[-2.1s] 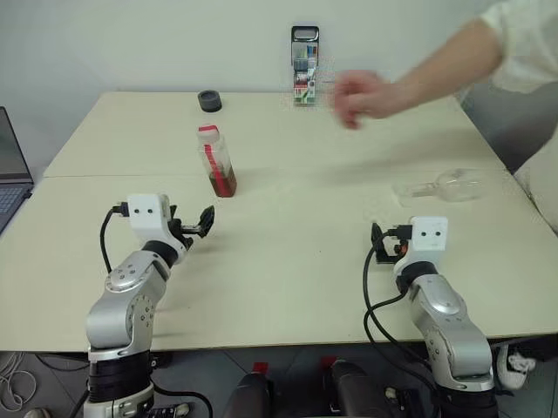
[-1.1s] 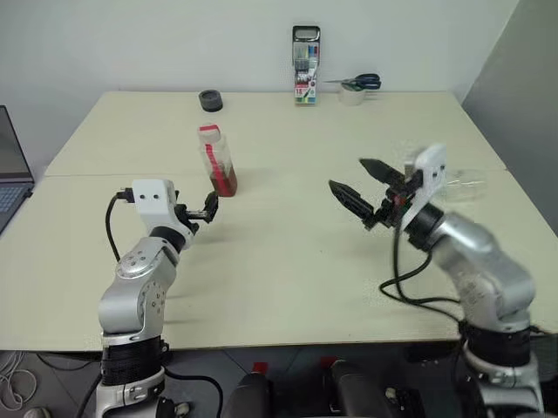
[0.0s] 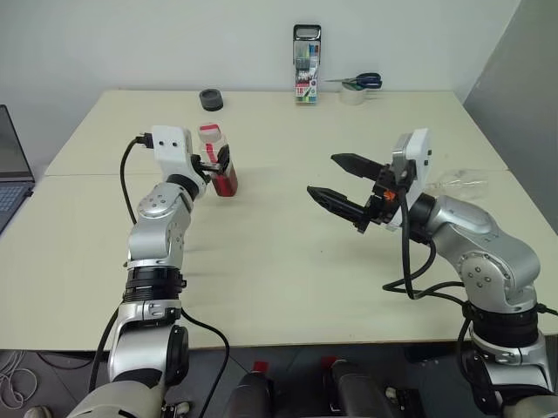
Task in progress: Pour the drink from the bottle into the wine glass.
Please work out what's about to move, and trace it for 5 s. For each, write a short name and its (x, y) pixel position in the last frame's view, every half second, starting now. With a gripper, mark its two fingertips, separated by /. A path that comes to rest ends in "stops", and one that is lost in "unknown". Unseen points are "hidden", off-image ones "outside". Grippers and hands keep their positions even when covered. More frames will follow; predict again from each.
clear bottle of amber drink: (218, 163) (218, 163) (218, 163) (213, 159) (212, 159) (221, 155) (235, 150) (302, 167) (302, 172) (308, 176) (314, 179)
white bottle cap with red stripe: (208, 133) (209, 133) (209, 132) (202, 129) (202, 129) (213, 125) (228, 118) (302, 133) (302, 138) (310, 144) (317, 147)
left gripper: (188, 146)/(228, 145) (195, 148)/(232, 146) (200, 152)/(229, 152) (192, 144)/(228, 142) (192, 141)/(224, 139) (203, 137)/(231, 135) (219, 130)/(246, 131) (296, 133)/(317, 156) (296, 138)/(316, 162) (307, 144)/(324, 169) (317, 147)/(330, 173)
right gripper: (307, 187)/(330, 157) (307, 186)/(333, 156) (310, 185)/(336, 156) (310, 180)/(336, 151) (310, 179)/(337, 150) (308, 177)/(335, 147) (305, 174)/(332, 144) (293, 156)/(323, 126) (297, 157)/(327, 126) (295, 155)/(325, 129) (294, 152)/(324, 132)

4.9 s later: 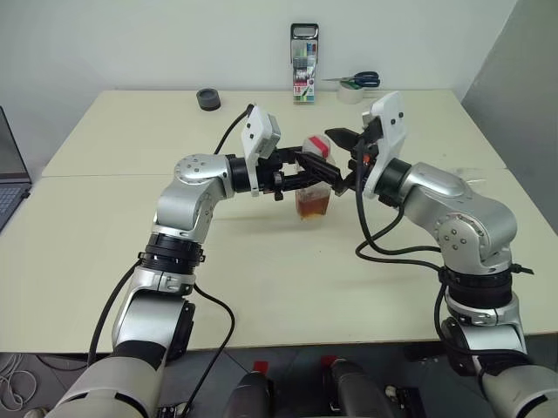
clear bottle of amber drink: (314, 179) (314, 178) (319, 191) (327, 190) (324, 187) (325, 192) stops
white bottle cap with red stripe: (317, 147) (318, 145) (321, 149) (330, 149) (328, 148) (330, 153) stops
left gripper: (317, 148)/(330, 173) (316, 145)/(329, 172) (324, 154)/(335, 185) (332, 153)/(344, 185) (330, 152)/(341, 182) (330, 158)/(342, 187) stops
right gripper: (294, 152)/(324, 132) (297, 148)/(320, 132) (303, 163)/(314, 137) (319, 167)/(330, 133) (289, 144)/(321, 118) (303, 145)/(321, 131) (300, 155)/(321, 134) (295, 165)/(320, 138) (290, 175)/(320, 142) (300, 162)/(320, 143) (303, 160)/(319, 142)

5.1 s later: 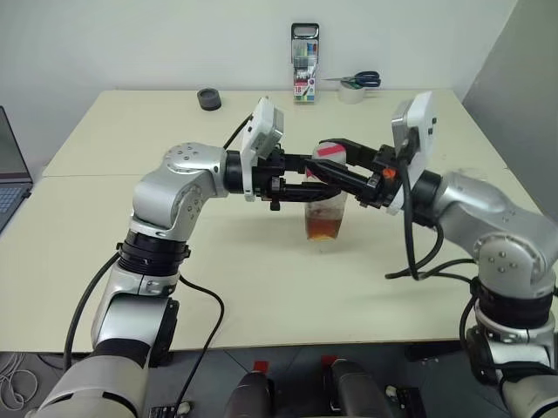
right gripper: (303, 160)/(318, 142) (304, 169)/(304, 146) (325, 175)/(331, 138) (303, 170)/(328, 134) (315, 167)/(341, 135) (327, 171)/(352, 140) (339, 176)/(364, 145) (330, 172)/(354, 141) (322, 164)/(345, 133) (328, 170)/(351, 138) (317, 172)/(339, 139)

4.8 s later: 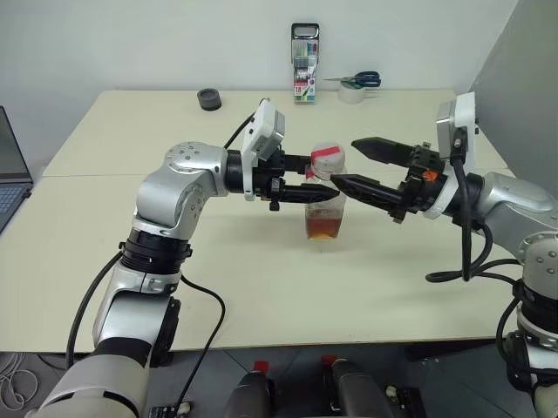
clear bottle of amber drink: (325, 193) (326, 193) (328, 193) (328, 194) (328, 194) (328, 194) (319, 186) (250, 145) (204, 157) (189, 168) (188, 168)
white bottle cap with red stripe: (328, 157) (329, 157) (337, 147) (367, 103) (399, 222) (399, 237) stops
left gripper: (330, 161)/(340, 192) (330, 161)/(341, 192) (331, 162)/(342, 194) (331, 163)/(342, 194) (331, 163)/(342, 194) (331, 163)/(342, 194) (322, 155)/(334, 184) (238, 123)/(263, 134) (184, 140)/(213, 140) (167, 152)/(197, 150) (166, 153)/(199, 152)
right gripper: (330, 177)/(351, 144) (297, 165)/(321, 132) (312, 146)/(325, 129) (344, 102)/(357, 87) (384, 215)/(401, 210) (376, 230)/(408, 225) (341, 217)/(371, 192) (311, 190)/(334, 153) (296, 182)/(318, 143) (291, 181)/(313, 141) (291, 181)/(314, 142)

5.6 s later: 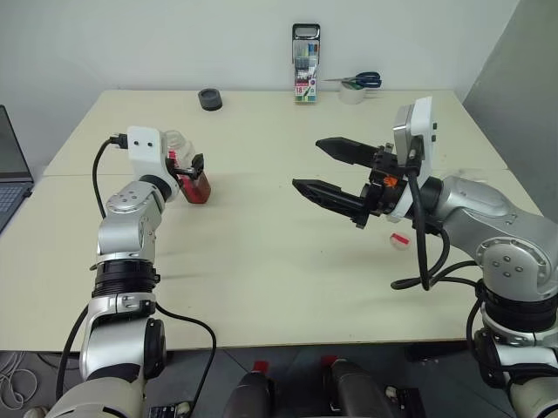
clear bottle of amber drink: (187, 167) (190, 167) (193, 167) (187, 168) (179, 171) (179, 171) (188, 168) (182, 170) (182, 171) (167, 175) (183, 170)
clear wine glass: (443, 187) (446, 188) (450, 189) (445, 187) (437, 185) (437, 185) (445, 179) (414, 165) (405, 175) (339, 156) (279, 161)
left gripper: (164, 154)/(201, 153) (172, 187)/(206, 196) (207, 202)/(234, 225) (257, 194)/(273, 226) (293, 186)/(302, 226) (293, 185)/(301, 225) (294, 185)/(302, 226) (274, 202)/(289, 239) (265, 207)/(286, 241) (236, 202)/(264, 230) (167, 224)/(208, 241)
right gripper: (292, 180)/(316, 142) (302, 197)/(328, 165) (337, 211)/(363, 192) (391, 185)/(409, 188) (418, 166)/(429, 185) (409, 163)/(419, 187) (417, 176)/(422, 185) (398, 176)/(406, 178) (393, 192)/(402, 193) (331, 177)/(340, 176) (276, 180)/(283, 177)

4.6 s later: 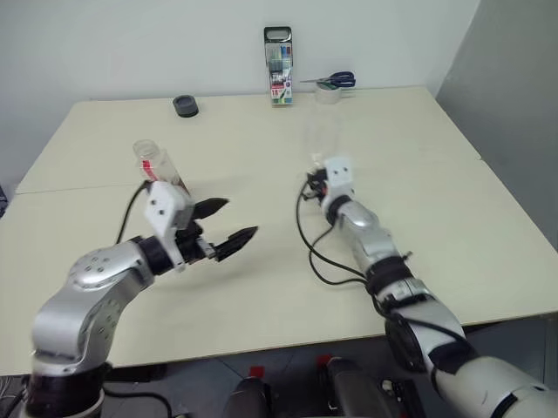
clear bottle of amber drink: (163, 176) (182, 170) (179, 171) (178, 172) (179, 172) (183, 170) (187, 169) stops
clear wine glass: (323, 150) (278, 161) (277, 165) (281, 175) (285, 177) (288, 176) stops
left gripper: (229, 200)/(258, 227) (166, 222)/(207, 239) (163, 212)/(206, 229) (172, 209)/(213, 228) (179, 211)/(217, 229) (158, 206)/(198, 213) (145, 199)/(186, 201) (154, 187)/(192, 190) (165, 176)/(202, 181) (172, 172)/(208, 170) (173, 175)/(201, 174)
right gripper: (316, 172)/(324, 170) (275, 181)/(283, 177) (274, 185)/(282, 182) (274, 197)/(287, 191) (264, 211)/(294, 192) (310, 217)/(334, 199) (311, 230)/(327, 194) (301, 225)/(320, 188) (300, 220)/(321, 184) (302, 213)/(325, 179) (304, 205)/(329, 173)

